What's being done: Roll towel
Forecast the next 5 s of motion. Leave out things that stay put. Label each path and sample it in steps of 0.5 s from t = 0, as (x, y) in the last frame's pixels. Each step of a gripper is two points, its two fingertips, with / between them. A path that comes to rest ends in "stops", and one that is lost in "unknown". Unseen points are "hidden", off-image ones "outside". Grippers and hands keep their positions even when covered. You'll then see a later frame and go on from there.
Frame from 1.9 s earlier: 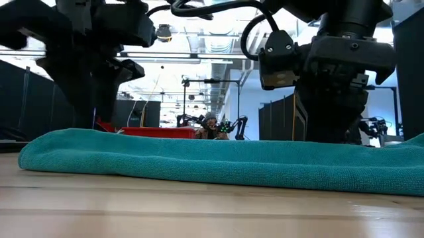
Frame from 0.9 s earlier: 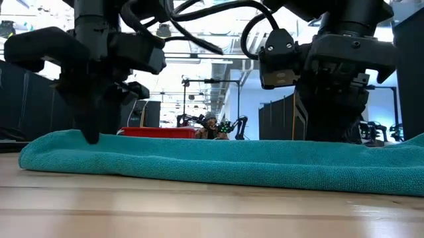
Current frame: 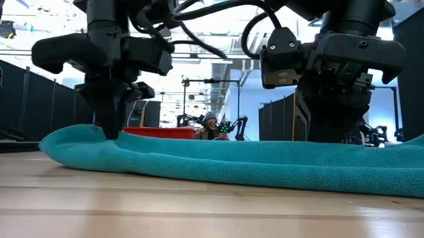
left gripper: (111, 140)/(117, 138) (118, 133)/(124, 131) (124, 126)/(132, 124) (120, 135)/(131, 133) (115, 149)/(128, 145) (85, 155)/(96, 152) (95, 95)/(104, 93) (90, 98)/(111, 94) (84, 146)/(115, 138) (99, 159)/(126, 146) (82, 182)/(113, 163)
right gripper: (327, 157)/(319, 155) (325, 153)/(317, 150) (322, 148)/(315, 144) (366, 160)/(357, 156) (420, 177)/(411, 172) outside outside outside outside outside outside

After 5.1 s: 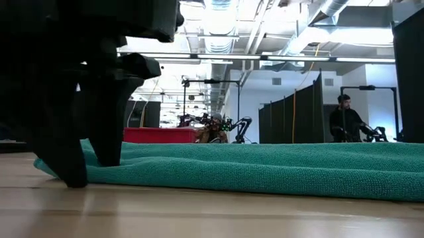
teal towel: (244, 169) (249, 169) (249, 160) (272, 134) (279, 139) (280, 152) (280, 161) (279, 161) (276, 162) (282, 163) (288, 164)
left gripper: (78, 187)/(110, 166) (103, 179)/(115, 172) (112, 131)/(120, 126) (148, 106)/(154, 103) (167, 115)/(172, 112) (180, 131)/(185, 128) (174, 118)/(182, 115) (163, 129)/(174, 126) (142, 151)/(152, 149) (163, 123)/(171, 121) (184, 96)/(190, 94)

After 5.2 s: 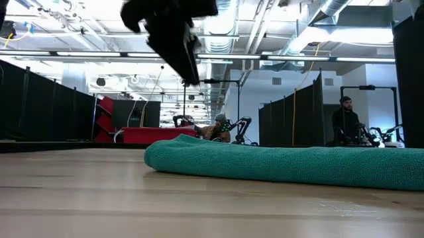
teal towel: (290, 165) (290, 165) (290, 165) (290, 165) (289, 165) (289, 165) (288, 164) (286, 162) (292, 157) (300, 150) (309, 150)
left gripper: (193, 85)/(198, 83) (199, 120)/(205, 118) (204, 114)/(209, 112) (212, 110)/(217, 108) (206, 126)/(213, 123) (200, 142)/(210, 139) (193, 155)/(205, 151) (192, 149)/(200, 146) (207, 129)/(212, 127) (213, 128)/(218, 125) (229, 128)/(233, 125)

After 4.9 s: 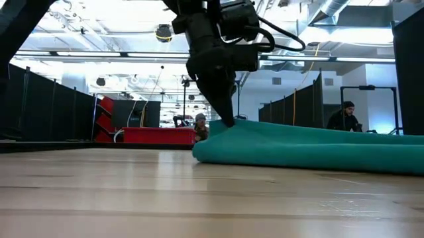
teal towel: (308, 148) (315, 157) (315, 157) (315, 157) (311, 156) (295, 154) (286, 153) (280, 153) (278, 153) (280, 153) (288, 154)
left gripper: (229, 128)/(233, 125) (227, 128)/(231, 126) (237, 110)/(240, 108) (227, 153)/(233, 151) (205, 151)/(210, 150) (164, 144)/(168, 143) (154, 133)/(158, 131) (165, 120)/(169, 118) (178, 121)/(185, 119) (173, 151)/(184, 147) (178, 151)/(188, 147)
right gripper: outside outside outside outside outside (378, 155)/(371, 151) (371, 152)/(364, 149) (359, 145)/(352, 144) (354, 143)/(347, 142) (358, 143)/(351, 141) (391, 163)/(385, 159)

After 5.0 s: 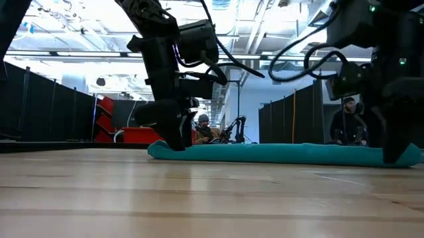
teal towel: (288, 154) (289, 153) (291, 153) (292, 154) (294, 153) (294, 149) (295, 144) (301, 142) (310, 142) (310, 147) (312, 147)
left gripper: (178, 151)/(188, 147) (174, 150)/(181, 147) (171, 140)/(178, 137) (170, 144)/(179, 138) (170, 157)/(180, 146) (169, 147)/(177, 139) (169, 137)/(173, 133) (181, 129)/(185, 127) (201, 124)/(205, 121) (204, 141)/(208, 138) (209, 140)/(213, 138)
right gripper: (391, 163)/(385, 159) (400, 165)/(394, 159) (405, 165)/(398, 160) (405, 166)/(399, 160) (405, 164)/(399, 158) (403, 153)/(397, 148) (402, 143)/(395, 139) (399, 142)/(394, 139) (396, 148)/(392, 145) (397, 154)/(393, 151) (397, 155)/(393, 152)

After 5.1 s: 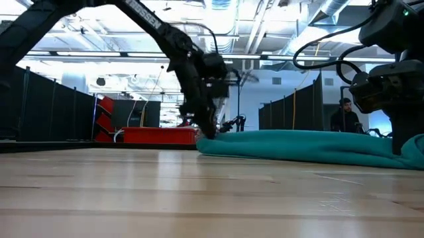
teal towel: (313, 147) (313, 147) (313, 146) (313, 146) (313, 146) (312, 147) (299, 148) (277, 148) (262, 147) (253, 147) (253, 147)
left gripper: (210, 139)/(215, 137) (210, 131)/(215, 129) (198, 132)/(202, 131) (210, 126)/(215, 124) (222, 120)/(228, 118) (223, 135)/(229, 132) (205, 146)/(210, 145) (184, 144)/(189, 143) (170, 140)/(175, 139) (164, 135)/(168, 134) (168, 132)/(172, 131)
right gripper: (397, 155)/(394, 152) (398, 153)/(393, 149) (391, 141)/(385, 138) (389, 139)/(384, 136) (388, 137)/(383, 134) (395, 147)/(390, 144) (383, 148)/(378, 145) (362, 144)/(357, 142) (347, 139)/(343, 137) (340, 137)/(335, 135) (341, 139)/(336, 137)

